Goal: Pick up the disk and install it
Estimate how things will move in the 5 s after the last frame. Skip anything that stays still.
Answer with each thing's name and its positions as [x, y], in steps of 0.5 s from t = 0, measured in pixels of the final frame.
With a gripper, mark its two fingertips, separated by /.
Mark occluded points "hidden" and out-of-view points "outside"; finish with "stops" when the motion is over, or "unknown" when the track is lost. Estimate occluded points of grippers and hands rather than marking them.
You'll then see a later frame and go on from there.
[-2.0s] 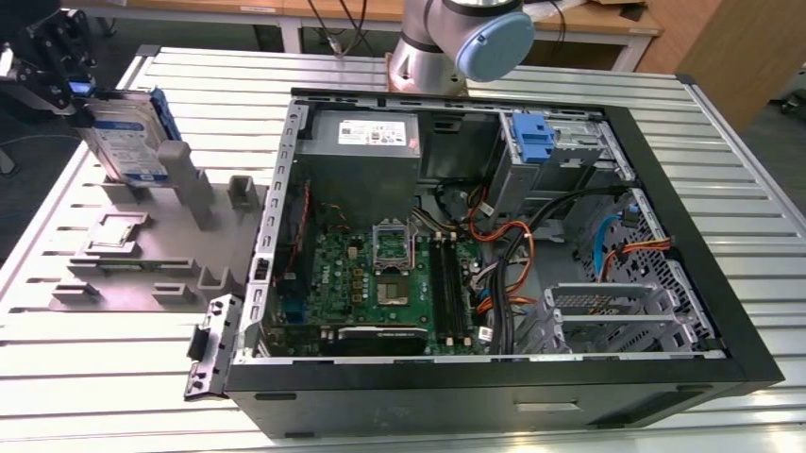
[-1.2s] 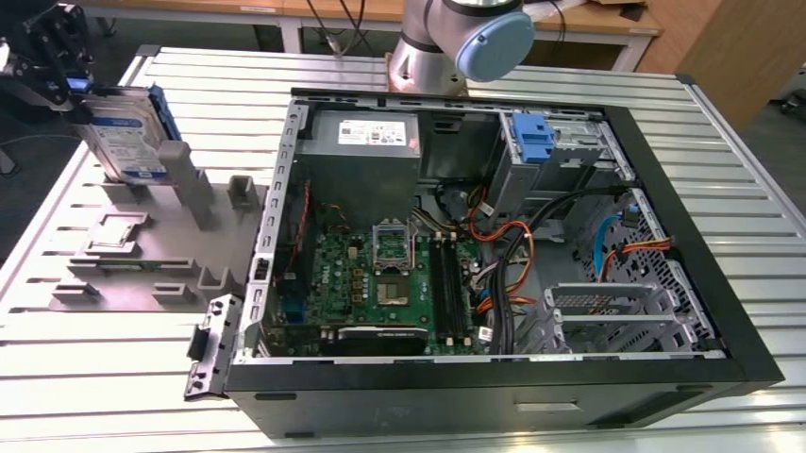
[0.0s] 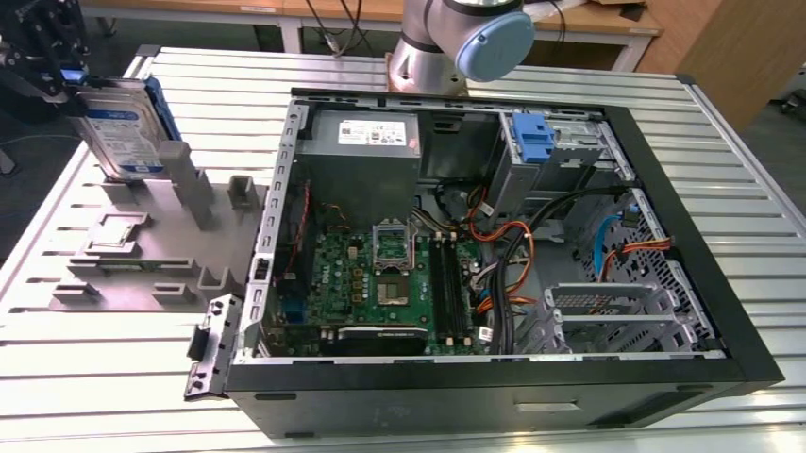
hard disk in blue caddy: [128, 131] [127, 128] [125, 126] [124, 123] [122, 121] [121, 119] [120, 117] [120, 116] stops
gripper: [89, 100]/[78, 115] [87, 97]/[76, 112] [85, 94]/[74, 109] [83, 91]/[72, 106] [82, 89]/[71, 104] [81, 87]/[70, 102] [80, 85]/[69, 100] [79, 84]/[68, 99] stops

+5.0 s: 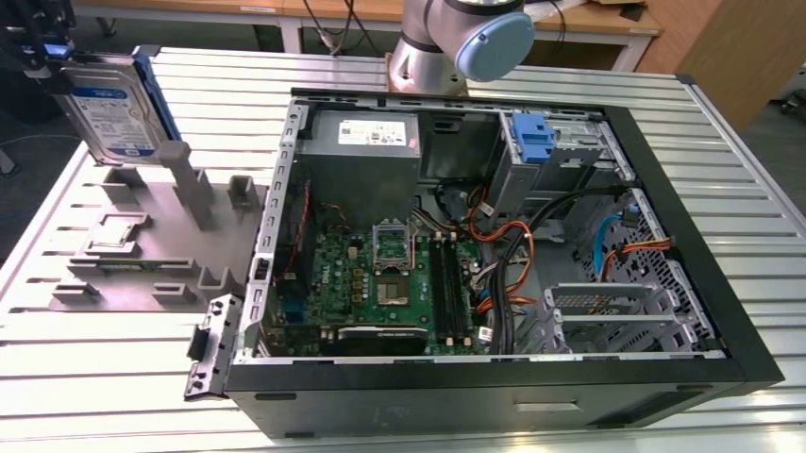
hard disk in blue caddy: [117, 111] [116, 110] [115, 108] [115, 107] [114, 105] [113, 103] [112, 101] [111, 99] stops
gripper: [76, 79]/[64, 94] [75, 77]/[63, 92] [74, 75]/[62, 90] [73, 73]/[61, 88] [72, 72]/[60, 87] [71, 70]/[58, 85] [69, 67]/[57, 82] [67, 65]/[55, 79] stops

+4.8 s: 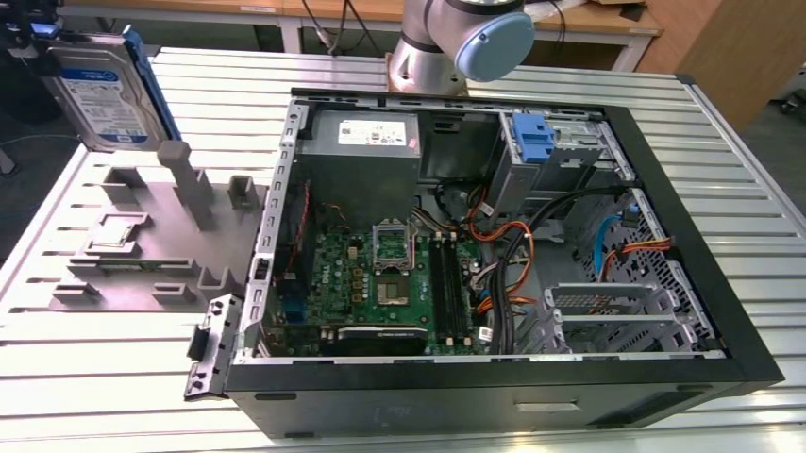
hard disk in blue caddy: [108, 96] [107, 92] [105, 89] [105, 87] [104, 86] [103, 84] [102, 82] [99, 77] [97, 74] [95, 71] [94, 68]
gripper: [65, 61]/[53, 76] [62, 57]/[50, 71] [60, 52]/[47, 67] [58, 50]/[45, 65] [58, 49]/[45, 64] [58, 49]/[45, 64] [56, 46]/[42, 60] [53, 41]/[39, 56] [50, 36]/[36, 51] [47, 31]/[33, 46] [46, 30]/[32, 44]

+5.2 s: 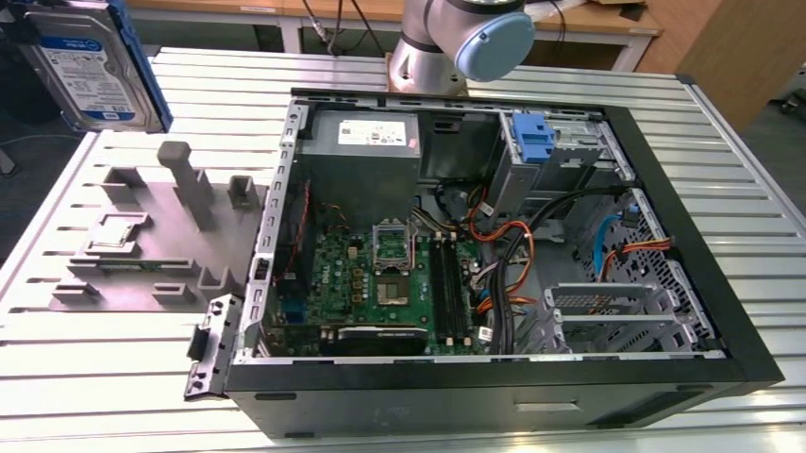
hard disk in blue caddy: [93, 68] [92, 67] [90, 64] [89, 61] [88, 58] [87, 57] [87, 56] [86, 54] stops
gripper: [46, 30]/[32, 44] [45, 29]/[31, 44] [43, 26]/[29, 40] [41, 22]/[27, 36] [39, 19]/[25, 33] [38, 17]/[23, 31] [37, 16]/[23, 30] [36, 14]/[22, 29] [35, 12]/[20, 26] stops

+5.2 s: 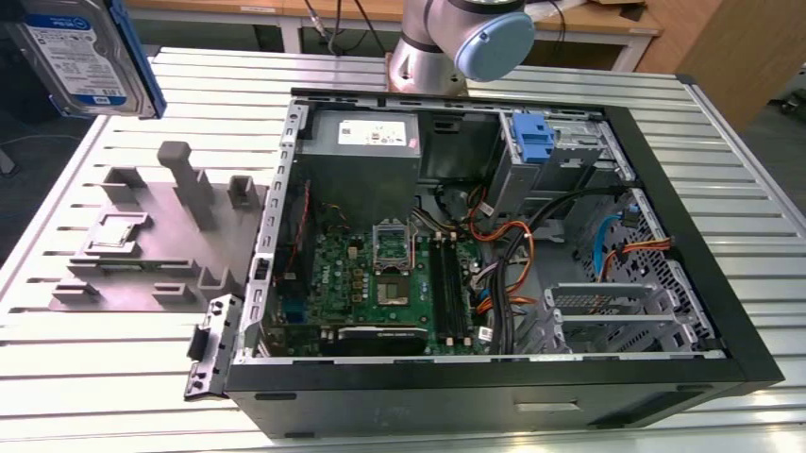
gripper: [33, 8]/[18, 23] [32, 7]/[17, 21] [31, 5]/[15, 19] [30, 3]/[14, 18] [29, 2]/[13, 16] [28, 0]/[12, 15] outside/[12, 13] stops

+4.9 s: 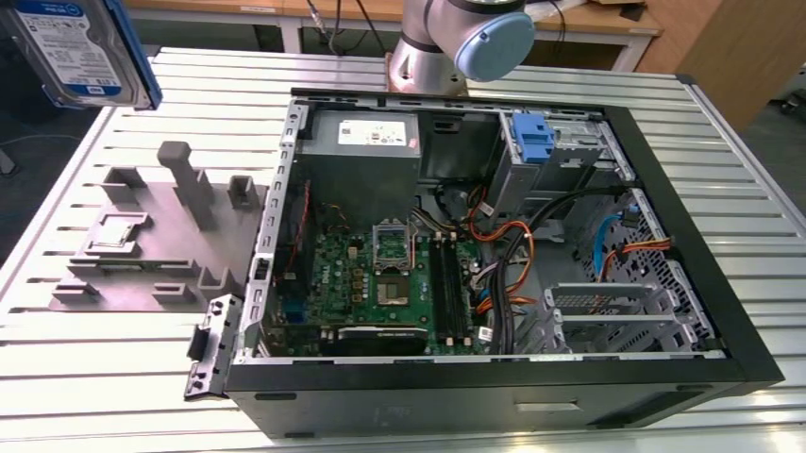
hard disk in blue caddy: [76, 38] [75, 36] [74, 35] [74, 34] [72, 30] [71, 27] [69, 25] [68, 23] [67, 21] [65, 18] [64, 15]
gripper: outside/[9, 8] outside/[7, 7] outside/[7, 6] outside/[6, 5] outside/[3, 1] outside outside outside outside outside outside

